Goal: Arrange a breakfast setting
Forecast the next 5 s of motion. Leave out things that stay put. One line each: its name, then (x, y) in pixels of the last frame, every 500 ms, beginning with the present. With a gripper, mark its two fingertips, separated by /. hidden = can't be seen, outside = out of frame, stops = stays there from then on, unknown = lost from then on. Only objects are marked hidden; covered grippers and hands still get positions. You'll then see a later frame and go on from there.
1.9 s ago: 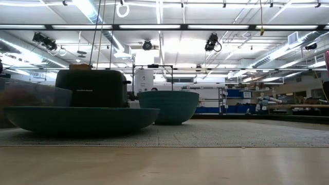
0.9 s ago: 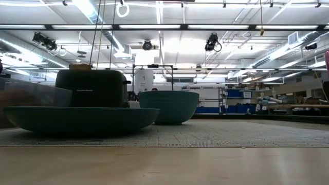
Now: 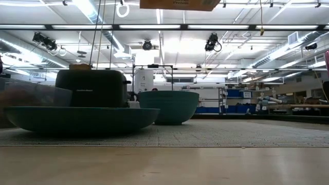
Cheerios cereal box: (179, 3) (178, 3) (188, 1) hidden (198, 9) (207, 21) (220, 28) (228, 32) (230, 36) (238, 49) (246, 63)
robot's right gripper: outside outside outside outside outside (207, 8)/(212, 13) (222, 18)/(227, 22) (230, 20)/(234, 24) (229, 31)/(234, 34) (233, 42)/(238, 44) (246, 64)/(252, 65)

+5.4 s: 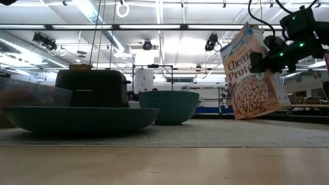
Cheerios cereal box: (253, 74) (254, 73) (258, 73) stops
robot's left gripper: outside outside outside outside outside outside outside outside (93, 10)/outside (76, 60)/(89, 48) (72, 70)/(87, 63)
robot's right gripper: (250, 72)/(258, 73) (251, 72)/(265, 74) (263, 62)/(277, 64) (275, 40)/(289, 47) outside/(280, 11) outside outside outside (202, 61)/(200, 63) (172, 96)/(177, 94) (174, 100)/(176, 101)

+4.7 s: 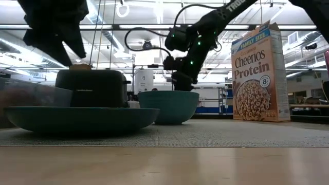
teal plate: (82, 120) (77, 120) (70, 121) (67, 121) stops
robot's left gripper: (71, 68)/(84, 58) (82, 72)/(97, 67) (94, 73)/(109, 69) (94, 73)/(108, 68) (92, 73)/(106, 68) (88, 70)/(102, 64) (89, 68)/(102, 63) (93, 67)/(106, 60) (100, 63)/(113, 53) stops
robot's right gripper: (174, 103)/(177, 102) (177, 101)/(179, 103) (226, 101)/(220, 102) (273, 130)/(258, 127) (219, 68)/(214, 75) (270, 115)/(260, 116) (275, 130)/(262, 126) (207, 80)/(211, 86) (189, 98)/(200, 102) (192, 79)/(201, 87) (177, 97)/(183, 99)

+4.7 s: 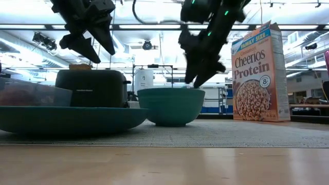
robot's left gripper: (101, 63)/(114, 54) (99, 62)/(112, 52) (97, 56)/(109, 45) (97, 49)/(108, 35) (99, 38)/(106, 22) (80, 3)/outside (47, 20)/outside (20, 50)/(3, 39) (30, 82)/(15, 80) (38, 76)/(28, 73) (34, 85)/(10, 80)
robot's right gripper: (186, 85)/(194, 89) (178, 101)/(183, 103) (202, 93)/(204, 96) (275, 133)/(263, 130) (276, 118)/(262, 116) (301, 131)/(281, 129) (294, 130)/(275, 128) (260, 63)/(247, 68) (250, 49)/(239, 59) (248, 48)/(239, 60) (247, 48)/(238, 60)

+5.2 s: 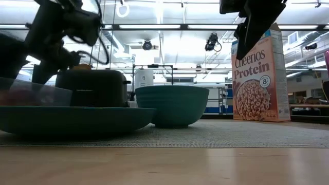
red-yellow apple: (19, 104) (19, 104) (19, 104) (50, 89) (85, 72) (113, 65) (117, 81) (121, 97) (123, 106) stops
robot's left gripper: (33, 91)/(7, 88) (34, 106)/(8, 107) (32, 109)/(6, 111) (26, 103)/(3, 105) (83, 49)/(83, 39) (112, 71)/(122, 63) (116, 94)/(129, 90) (115, 100)/(132, 97) (117, 103)/(136, 101) stops
robot's right gripper: (247, 47)/(239, 60) (249, 47)/(239, 60) (249, 46)/(240, 60) (253, 43)/(242, 58) (251, 40)/(242, 52) (259, 33)/(247, 50) (260, 31)/(248, 50) (260, 32)/(249, 50) (261, 32)/(249, 51) stops

